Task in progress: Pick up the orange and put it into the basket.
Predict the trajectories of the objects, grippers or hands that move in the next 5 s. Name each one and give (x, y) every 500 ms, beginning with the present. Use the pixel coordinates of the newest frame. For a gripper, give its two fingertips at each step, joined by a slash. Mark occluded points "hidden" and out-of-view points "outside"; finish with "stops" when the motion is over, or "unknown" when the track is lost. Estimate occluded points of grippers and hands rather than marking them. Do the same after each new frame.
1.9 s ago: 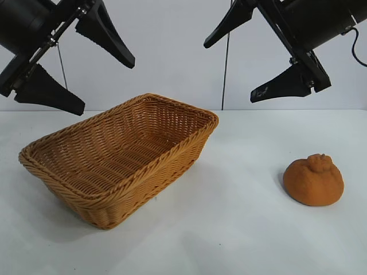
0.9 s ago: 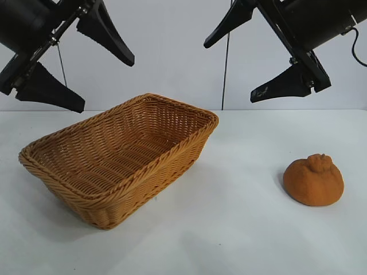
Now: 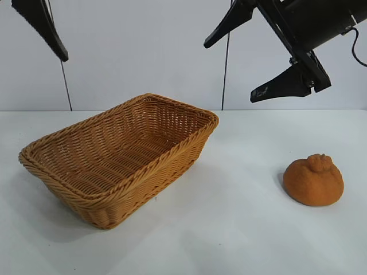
brown wicker basket: (119, 159) (119, 159) (119, 159) (119, 159) (130, 161) (137, 142) (145, 128) (150, 128) (155, 150) (162, 166) (164, 169)
robot's left gripper: (4, 100)/(53, 71) outside/(40, 123) (30, 184)/(72, 156) (41, 218)/(80, 191) (61, 203)/(66, 200) (65, 167)/(70, 164) (64, 139)/(69, 137) (67, 128)/(71, 126) (78, 144)/(83, 143) (86, 172)/(90, 171) (70, 179)/(104, 171)

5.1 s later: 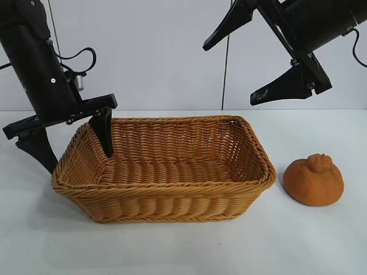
robot's left gripper: (69, 174)/(104, 165) (27, 95)/(65, 95) outside/(4, 91) outside outside stops
robot's right gripper: (215, 66)/(244, 99) (214, 66)/(243, 99) (214, 66)/(243, 99) (214, 67)/(243, 100) (214, 67)/(243, 100) (214, 67)/(243, 100) (213, 68)/(243, 101) (235, 78)/(270, 103) (316, 96)/(362, 104) (314, 121)/(357, 131) (298, 168)/(337, 178)

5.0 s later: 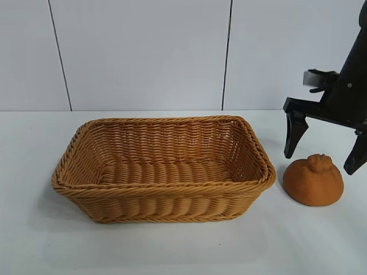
plush orange: (313, 180) (315, 177) (324, 142) (309, 71) (207, 83) (158, 125) (153, 155) (158, 165) stops
robot's right gripper: (299, 165)/(338, 175) (311, 185)/(327, 188) (323, 150)/(326, 150) (315, 67)/(318, 67) (209, 80)/(212, 81) (155, 134)/(158, 134) (148, 153)/(156, 154) (141, 140)/(177, 139) (160, 101)/(196, 98) (260, 84)/(294, 86) (294, 96)/(331, 98)

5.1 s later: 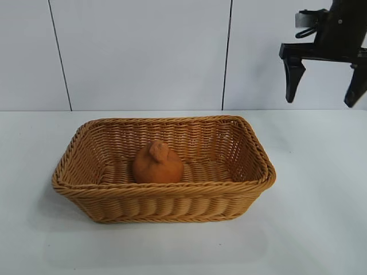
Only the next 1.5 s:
robot's right gripper: (301, 106)/(338, 108) outside outside outside

